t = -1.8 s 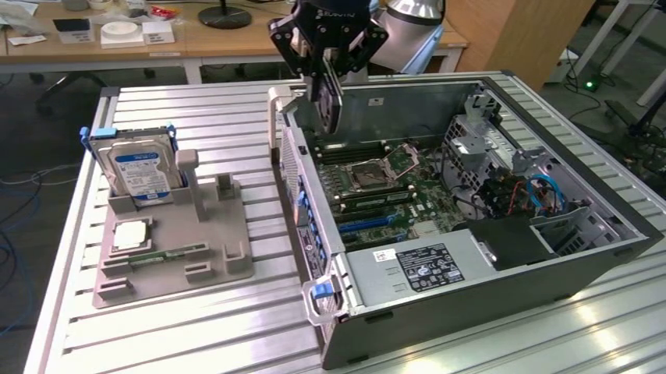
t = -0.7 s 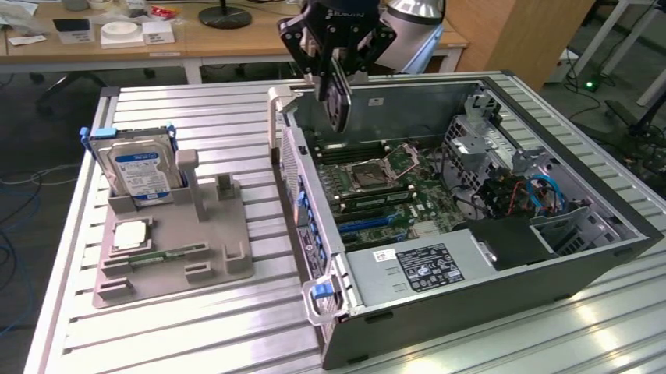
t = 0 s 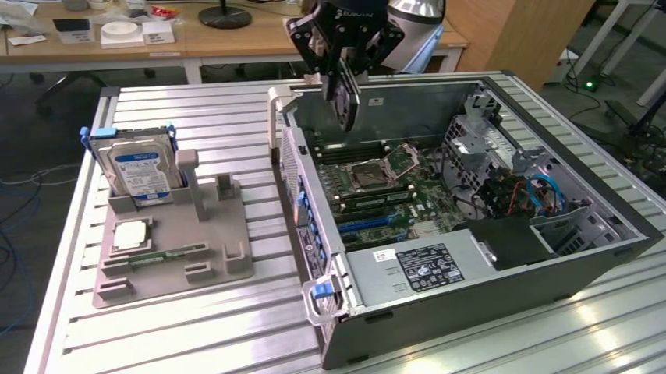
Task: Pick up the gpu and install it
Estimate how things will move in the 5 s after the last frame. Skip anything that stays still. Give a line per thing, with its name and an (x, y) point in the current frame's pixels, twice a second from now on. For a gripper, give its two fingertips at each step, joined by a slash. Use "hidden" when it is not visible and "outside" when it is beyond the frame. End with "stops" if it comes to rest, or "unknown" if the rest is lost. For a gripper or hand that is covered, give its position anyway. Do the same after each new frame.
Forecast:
graphics card: (341, 86) (347, 86) (352, 85) (357, 84) (363, 84) (368, 84) (374, 83) (380, 83) (386, 83) (392, 82) (399, 82)
gripper: (341, 95)/(328, 96) (347, 95)/(333, 95) (352, 94)/(339, 95) (357, 94)/(344, 94) (362, 94)/(349, 94) (368, 93)/(355, 94) (372, 93)/(360, 93) (376, 92)/(364, 93) (382, 92)/(370, 93) (389, 92)/(377, 92) (396, 91)/(384, 92)

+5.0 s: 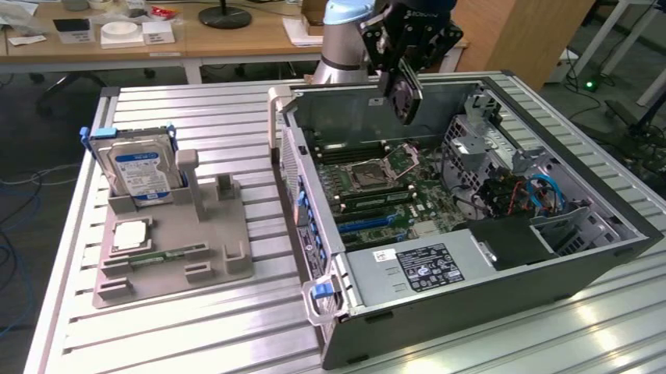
graphics card: (399, 82) (403, 82) (408, 81) (415, 81) (422, 80) (429, 80) stops
gripper: (396, 91)/(384, 92) (401, 91)/(389, 91) (406, 90)/(394, 91) (413, 90)/(401, 90) (421, 89)/(409, 90) stops

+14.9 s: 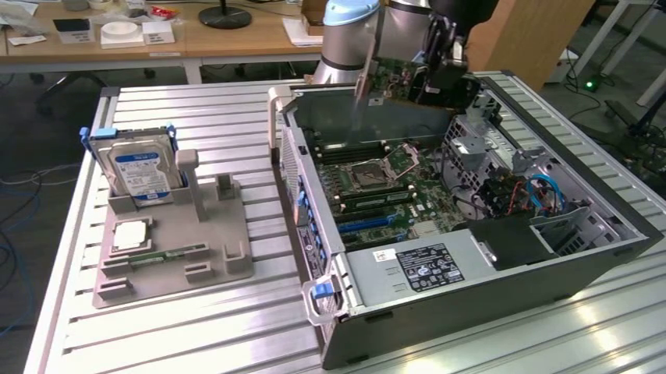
graphics card: (419, 84) (419, 85) (419, 85) (419, 86) (419, 88) (419, 91) (420, 94) (420, 96) (421, 99) stops
gripper: (423, 94)/(424, 102) (421, 95)/(424, 103) (420, 95)/(423, 103) (422, 96)/(426, 104) (422, 97)/(427, 106) (421, 100)/(425, 109) (422, 103)/(427, 111) (423, 104)/(427, 113) (424, 107)/(429, 115) stops

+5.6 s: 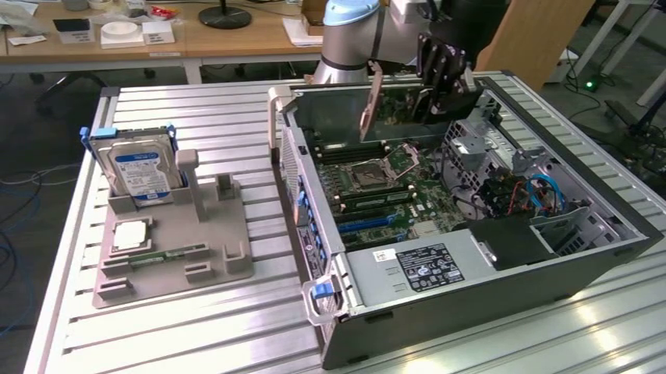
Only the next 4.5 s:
graphics card: (420, 106) (420, 108) (420, 109) (419, 111) (419, 112) (419, 115) (418, 119) (418, 123) (417, 127) (415, 132)
gripper: (423, 113)/(428, 122) (423, 115)/(427, 124) (422, 117)/(427, 126) (422, 118)/(426, 127) (421, 120)/(426, 128) (421, 122)/(425, 130) (420, 124)/(425, 132) (422, 129)/(426, 138) (421, 133)/(426, 142) (420, 139)/(424, 148)

